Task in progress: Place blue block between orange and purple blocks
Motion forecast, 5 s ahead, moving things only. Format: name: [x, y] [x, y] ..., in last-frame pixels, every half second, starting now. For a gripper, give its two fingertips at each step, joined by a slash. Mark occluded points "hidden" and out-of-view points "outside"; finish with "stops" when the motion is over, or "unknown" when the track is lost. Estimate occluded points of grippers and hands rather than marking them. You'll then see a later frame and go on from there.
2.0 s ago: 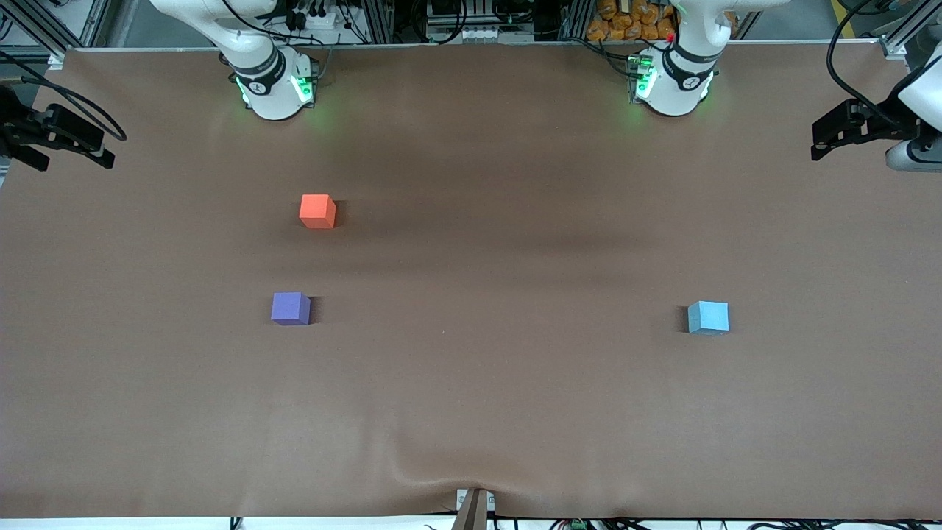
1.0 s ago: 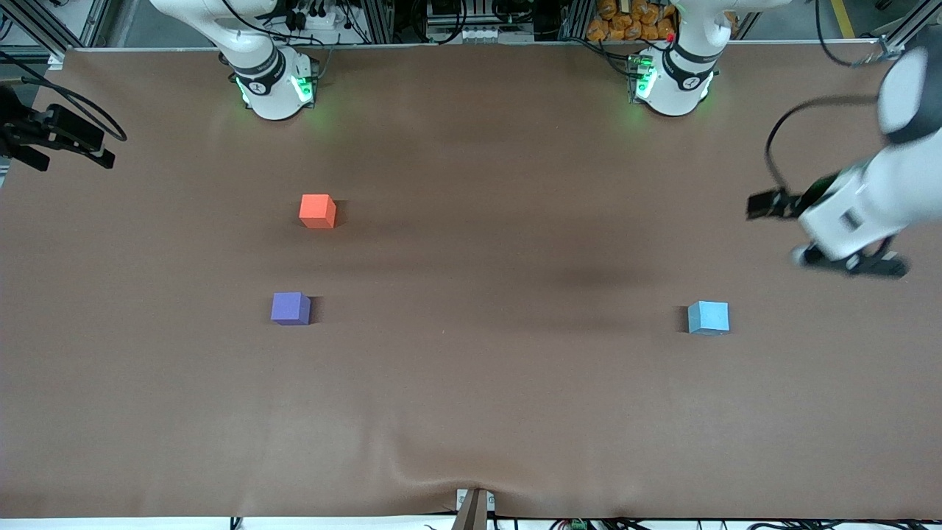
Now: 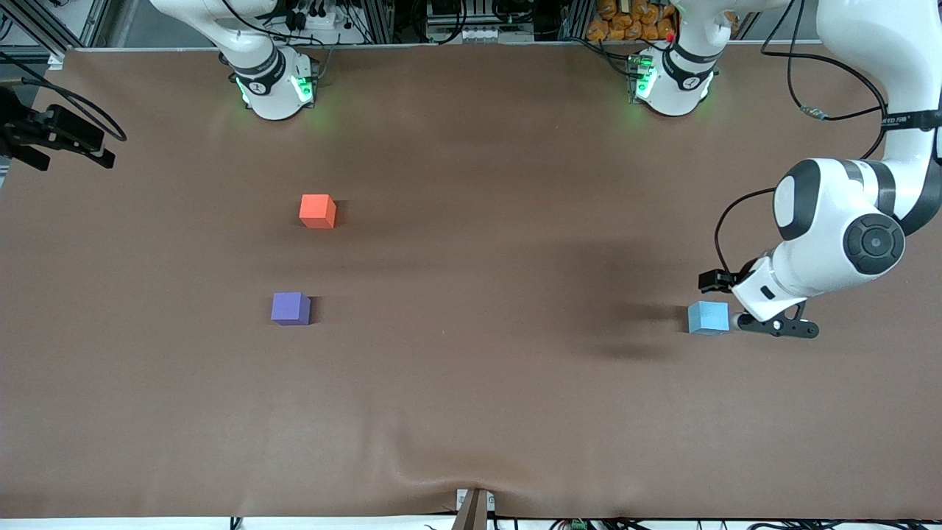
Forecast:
light blue block: [708, 317] [708, 317] [708, 317] [708, 317] [718, 318] [737, 291] [639, 265] hidden hidden hidden [452, 225]
robot's left gripper: [705, 290]/[751, 295] [705, 304]/[749, 310] [700, 307]/[741, 312] [690, 320]/[730, 326] [704, 324]/[731, 327] [725, 298]/[756, 301] [608, 262]/[638, 262] [469, 222]/[496, 222] [439, 229]/[462, 229] [420, 233]/[459, 235] [491, 246]/[543, 240]
robot's right gripper: [50, 164]/[110, 162] [51, 163]/[111, 161] [51, 163]/[112, 161] [53, 161]/[113, 159] [55, 161]/[114, 159] [56, 160]/[115, 157] [55, 159]/[114, 157] [55, 159]/[114, 157] [55, 159]/[114, 157] [59, 163]/[117, 161] [87, 188]/[142, 187]

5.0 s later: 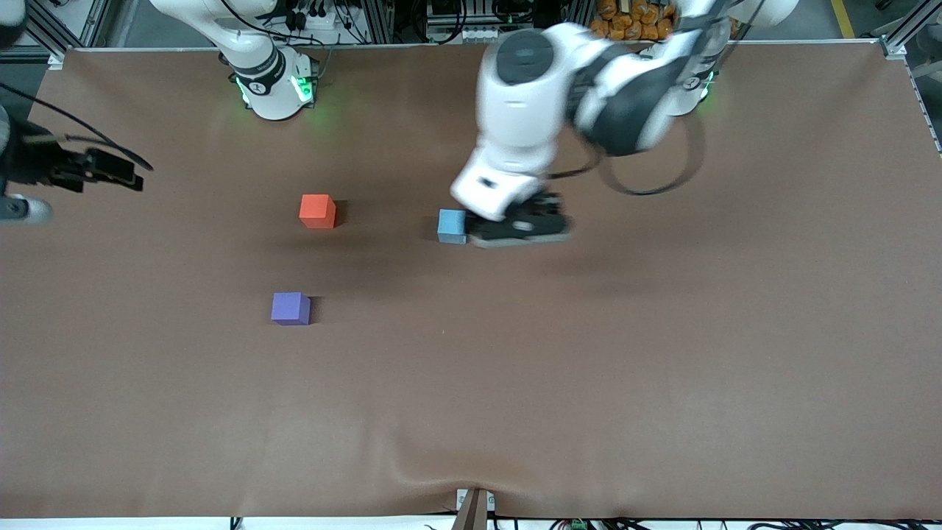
light blue block: [452, 225] [452, 225] [452, 225] [452, 225] [452, 225] [452, 225] [449, 226] [386, 235] [295, 251] [283, 265] [299, 266]
robot's left gripper: [483, 244]/[534, 239] [658, 276]/[714, 268] [743, 210]/[805, 217] [803, 183]/[869, 192] [824, 154]/[892, 166] [813, 151]/[880, 161] [805, 151]/[872, 160] [799, 177]/[862, 186] [842, 161]/[910, 168] [783, 168]/[848, 180] [785, 176]/[851, 188]
robot's right gripper: [85, 187]/[140, 185] [149, 197]/[201, 191] [295, 220]/[342, 221] [387, 225]/[428, 228] [423, 221]/[462, 221] [431, 225]/[469, 225] [440, 225]/[464, 225] [387, 225]/[412, 228] [265, 251]/[288, 251] [266, 264]/[288, 262] [284, 265]/[304, 263]

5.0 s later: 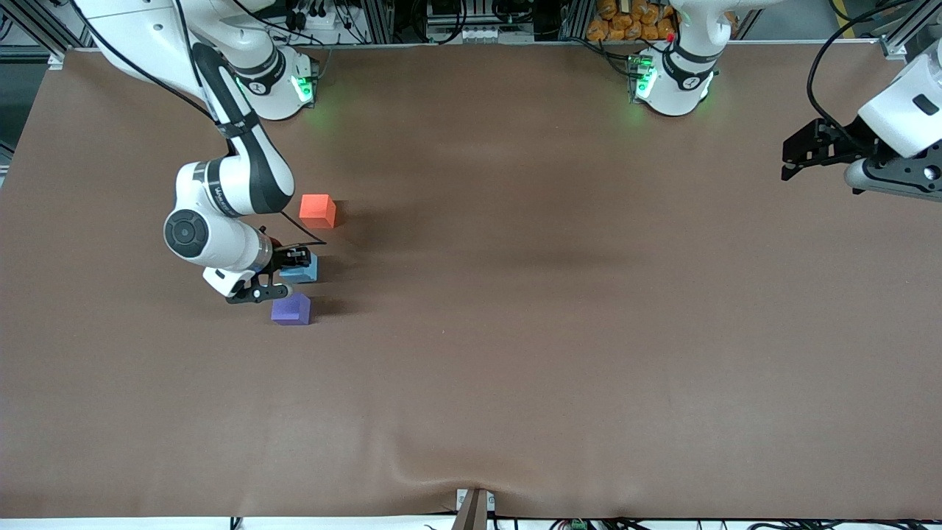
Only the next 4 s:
robot's left gripper: [786, 176]/[851, 188] [778, 173]/[844, 186] [782, 159]/[850, 170] [795, 157]/[863, 167] [786, 158]/[852, 169] [783, 162]/[849, 165] [777, 168]/[842, 171] stops
robot's right gripper: [283, 266]/[304, 263] [286, 261]/[306, 259] [287, 262]/[309, 260] [259, 263]/[300, 260] [134, 273]/[187, 266] [63, 208]/[120, 202] [72, 169]/[129, 162] [54, 167]/[115, 162] [54, 166]/[114, 161]

